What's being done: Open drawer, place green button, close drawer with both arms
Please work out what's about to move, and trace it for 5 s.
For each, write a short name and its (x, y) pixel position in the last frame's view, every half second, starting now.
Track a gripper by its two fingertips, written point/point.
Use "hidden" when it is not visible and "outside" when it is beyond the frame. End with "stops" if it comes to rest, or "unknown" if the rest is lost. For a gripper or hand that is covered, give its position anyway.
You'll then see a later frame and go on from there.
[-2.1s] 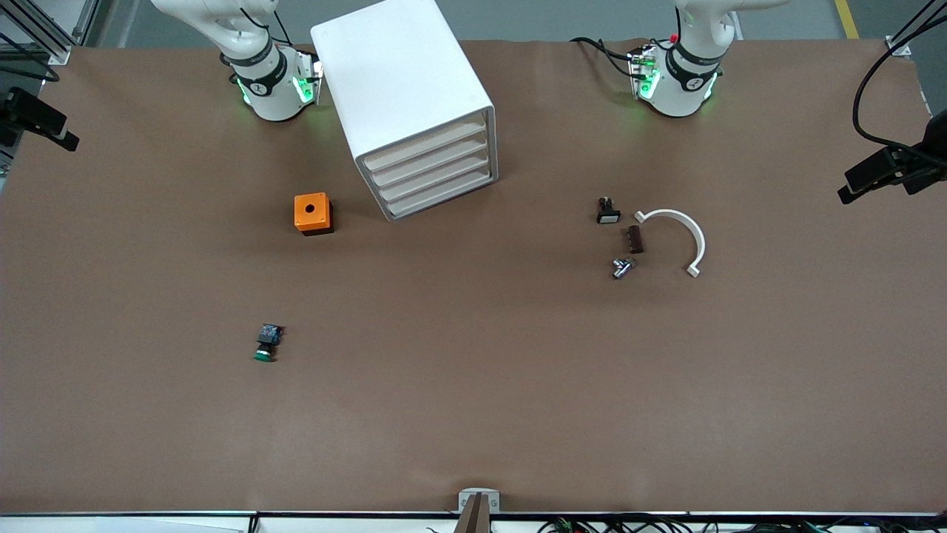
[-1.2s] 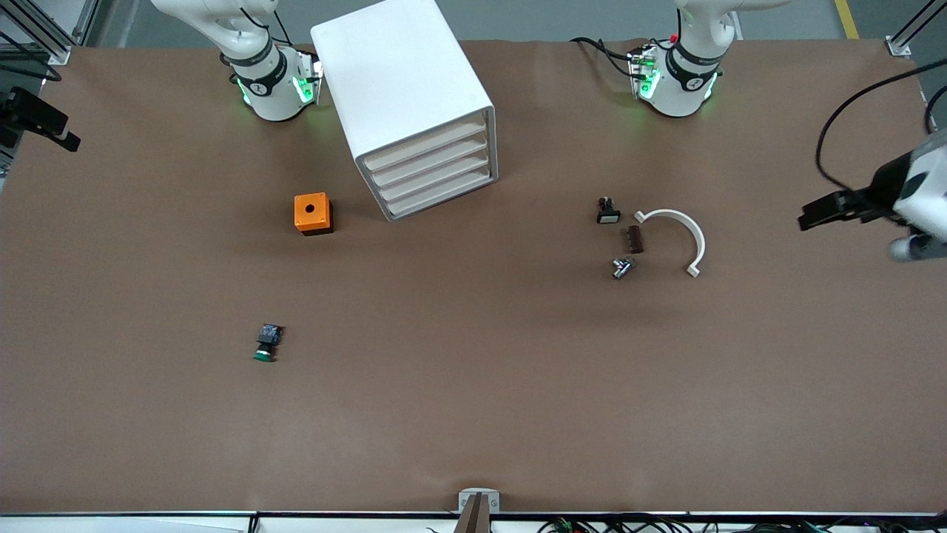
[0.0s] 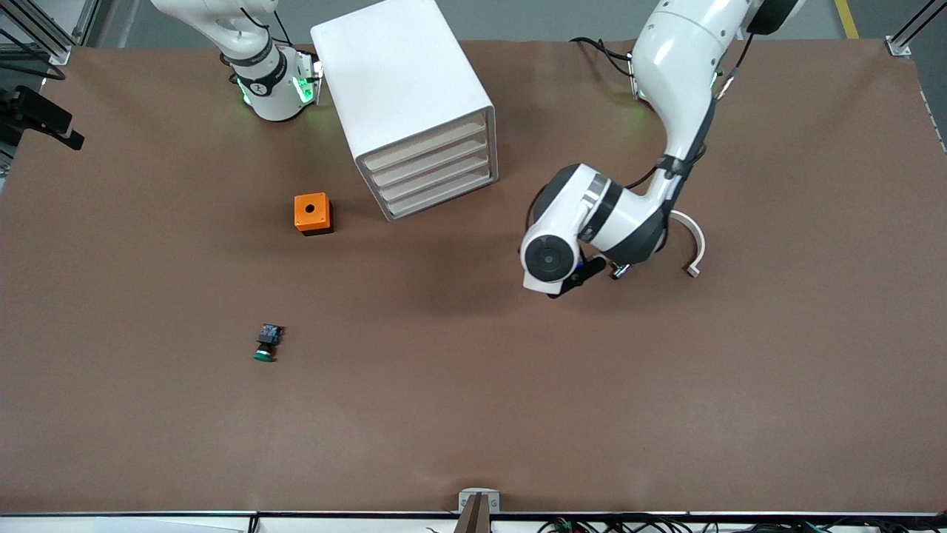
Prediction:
green push button: (268, 342) (268, 342) (268, 342) (268, 342) (268, 342) (268, 342) (268, 342) (268, 342) (283, 329) (314, 303) (346, 277)
white drawer: (423, 161) (423, 161) (423, 161) (423, 161) (423, 161) (424, 163) (426, 167) (433, 179) (440, 192) (442, 196) (444, 200)
robot's left gripper: (536, 241)/(571, 219) (479, 220)/(501, 188) (468, 214)/(476, 181) (466, 192)/(471, 164) (463, 176)/(466, 157) (459, 163)/(461, 155) (463, 168)/(464, 163) (475, 189)/(476, 184) (490, 209)/(491, 203) (495, 224)/(499, 206) (494, 257)/(515, 224)
robot's right gripper: (20, 140)/(79, 144) (37, 163)/(93, 167) (65, 206)/(117, 211) (119, 261)/(167, 269) (183, 303)/(225, 313) (221, 325)/(257, 336) (242, 329)/(275, 342) (252, 328)/(284, 340) (267, 328)/(282, 332) (272, 316)/(287, 322) (350, 256)/(365, 267)

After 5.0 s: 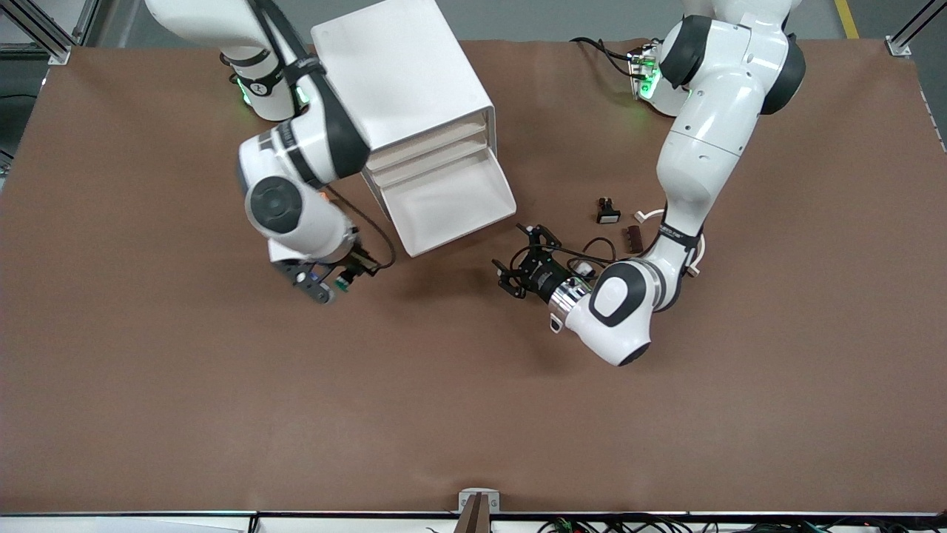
green push button: (348, 275) (403, 235) (441, 205) (450, 199) stops
robot's left gripper: (495, 259)/(517, 226) (511, 275)/(542, 249) (532, 318)/(564, 294) (524, 323)/(559, 304) (515, 328)/(552, 311) (516, 332)/(553, 315) (509, 328)/(546, 312) (493, 313)/(529, 298) (486, 308)/(521, 291) (466, 285)/(500, 268) (463, 264)/(496, 246)
robot's right gripper: (356, 252)/(371, 264) (421, 209)/(433, 223) (447, 193)/(458, 206) (455, 185)/(465, 198) (455, 184)/(467, 201) (435, 185)/(460, 216) (343, 207)/(382, 234) (159, 215)/(210, 230) (102, 213)/(157, 222) (73, 218)/(130, 217) (35, 212)/(95, 210)

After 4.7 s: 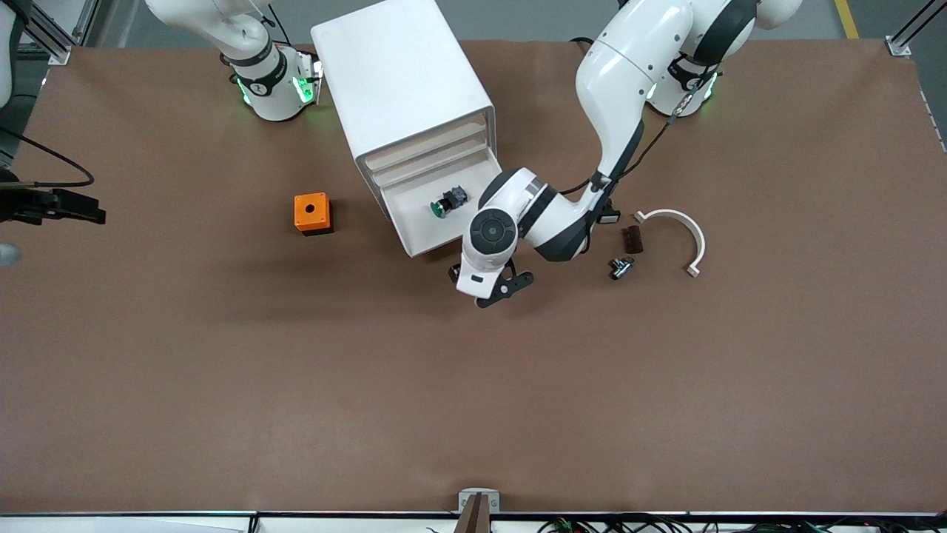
white drawer: (444, 200) (444, 200) (435, 184) (430, 174) (427, 169) (424, 163) stops
robot's left gripper: (463, 273)/(497, 256) (456, 254)/(490, 236) (442, 234)/(475, 216) (436, 219)/(467, 199) (424, 201)/(455, 180) (425, 201)/(455, 180) (427, 224)/(460, 201) (469, 209)/(512, 189) (565, 185)/(618, 171) (674, 173)/(733, 169) (756, 153)/(818, 154)
robot's right gripper: (44, 218)/(103, 217) (36, 205)/(95, 202) (17, 189)/(76, 186) (13, 182)/(70, 177) (13, 169)/(73, 166) (37, 157)/(94, 154) (34, 156)/(92, 154) stops

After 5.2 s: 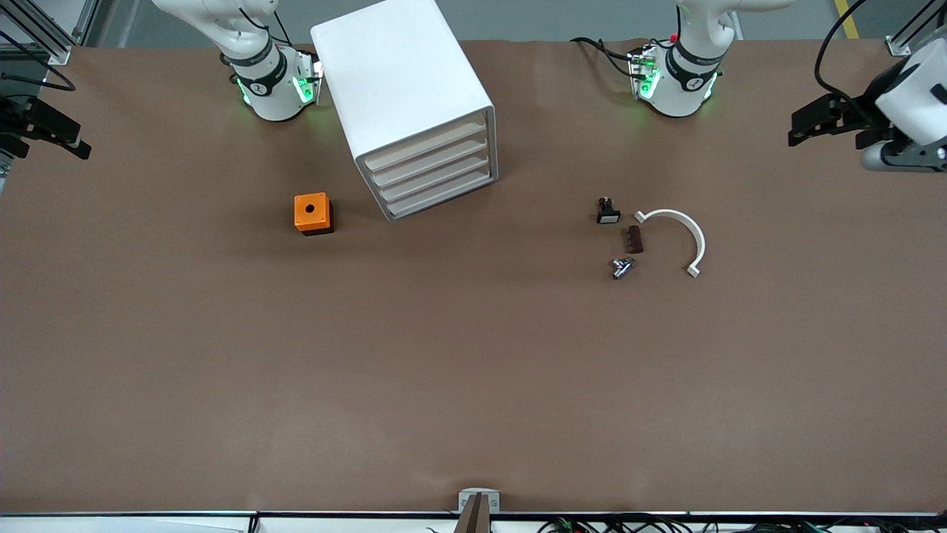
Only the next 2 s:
robot's left gripper: (790, 141)/(853, 143) (812, 146)/(873, 147) (827, 178)/(891, 178) (825, 212)/(889, 212) (830, 215)/(893, 212)

